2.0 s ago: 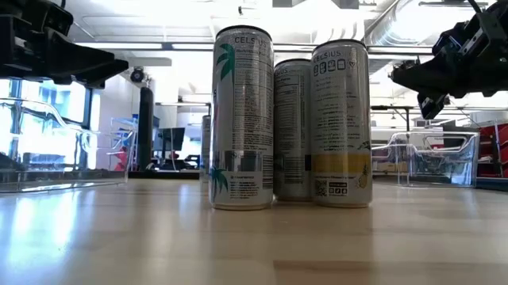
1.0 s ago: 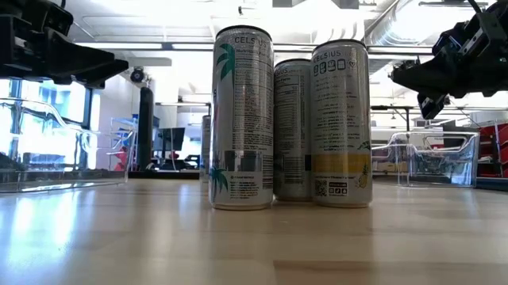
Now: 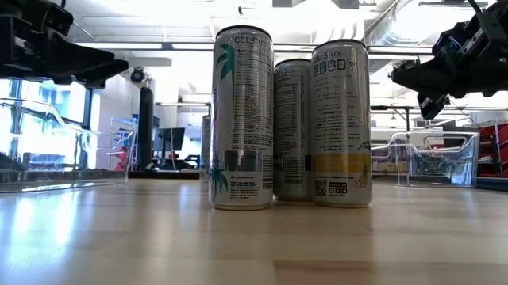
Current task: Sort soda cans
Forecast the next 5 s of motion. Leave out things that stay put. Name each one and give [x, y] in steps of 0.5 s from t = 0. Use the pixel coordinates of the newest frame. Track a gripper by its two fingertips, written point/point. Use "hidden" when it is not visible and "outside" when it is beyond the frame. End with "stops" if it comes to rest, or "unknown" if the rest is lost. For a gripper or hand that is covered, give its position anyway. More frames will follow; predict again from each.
Celsius Tropical Vibe can with yellow band: [341, 123] [341, 123] [341, 123] [341, 123] [341, 123] [341, 123] [348, 123] [343, 122] [343, 122] [349, 116] [350, 116]
robot's right gripper: [393, 80]/[393, 80] [390, 80]/[390, 80] outside outside outside/[339, 21] [334, 24]/[331, 56] [336, 43]/[329, 73] [357, 9]/[339, 48] [380, 33]/[355, 72] outside/[390, 37] outside

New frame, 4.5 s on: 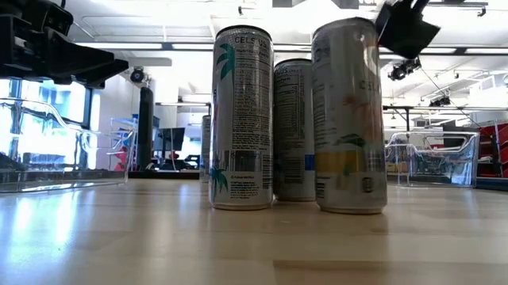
Celsius Tropical Vibe can with yellow band: [349, 116] [350, 116] [351, 116] [358, 111] [361, 114] [362, 115] [358, 101] hidden hidden hidden hidden
robot's right gripper: outside/[390, 37] outside [368, 8]/[334, 44] [354, 18]/[314, 52] outside/[318, 28] [357, 21]/[328, 57] [348, 53]/[326, 74] outside outside outside outside

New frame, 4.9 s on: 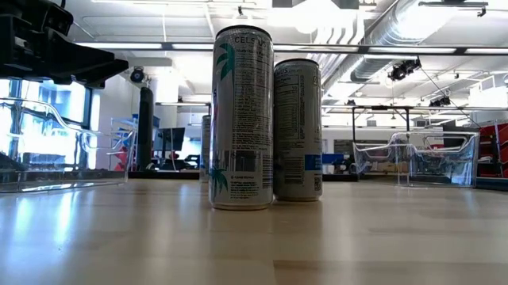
Celsius Arctic Vibe can with blue band: [298, 130] [298, 130] [298, 130] [298, 130] [298, 130] [298, 130] [298, 130] [298, 130] [298, 130] [307, 132] [350, 138]
robot's right gripper: outside outside outside outside [356, 35]/[339, 41] outside/[273, 14] [301, 49]/[294, 73] [291, 33]/[285, 58] [292, 72]/[284, 91] [292, 82]/[292, 93] [340, 101]/[353, 104]

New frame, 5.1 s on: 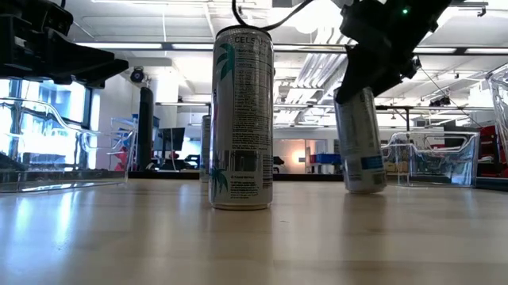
robot's right gripper: [338, 103]/[352, 106] [341, 106]/[356, 109] [349, 87]/[362, 94] [377, 78]/[384, 87] [384, 94]/[382, 94] [383, 95]/[381, 99] [386, 97]/[384, 97] [378, 109]/[377, 111] [391, 107]/[389, 107] [386, 107]/[384, 111] [382, 110]/[384, 110]

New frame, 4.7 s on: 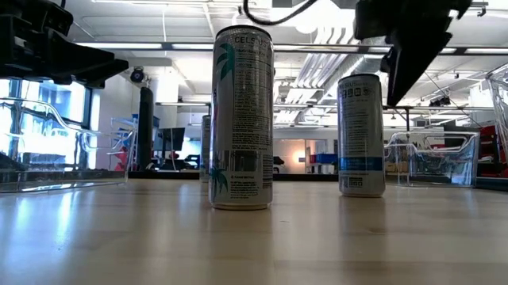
Celsius Arctic Vibe can with blue band: [361, 135] [361, 135] [361, 135] [360, 134] [360, 134] [359, 133] [357, 132] [356, 131] [354, 131] [347, 131] [346, 131]
robot's right gripper: [395, 98]/[390, 106] [379, 109]/[379, 112] [376, 106]/[377, 107] [387, 115]/[384, 119] [370, 122]/[369, 122] [399, 95]/[392, 105] [371, 118]/[371, 119] [404, 112]/[400, 117] [388, 111]/[381, 118] [350, 81]/[338, 95] [337, 101]/[333, 110]

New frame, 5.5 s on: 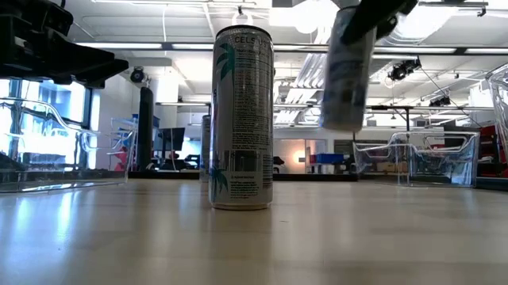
Celsius Arctic Vibe can with blue band: [348, 69] [407, 77] [411, 112] [409, 130] [426, 136] [427, 137] [397, 144] [374, 150] stops
robot's right gripper: [347, 40]/[347, 50] [402, 63]/[412, 61] [395, 105]/[405, 104] [390, 116]/[402, 116] [414, 118]/[427, 118] [411, 117]/[425, 117] [370, 112]/[383, 113] [363, 136]/[375, 136] [360, 134]/[377, 134] [358, 96]/[375, 98] [324, 46]/[326, 63]

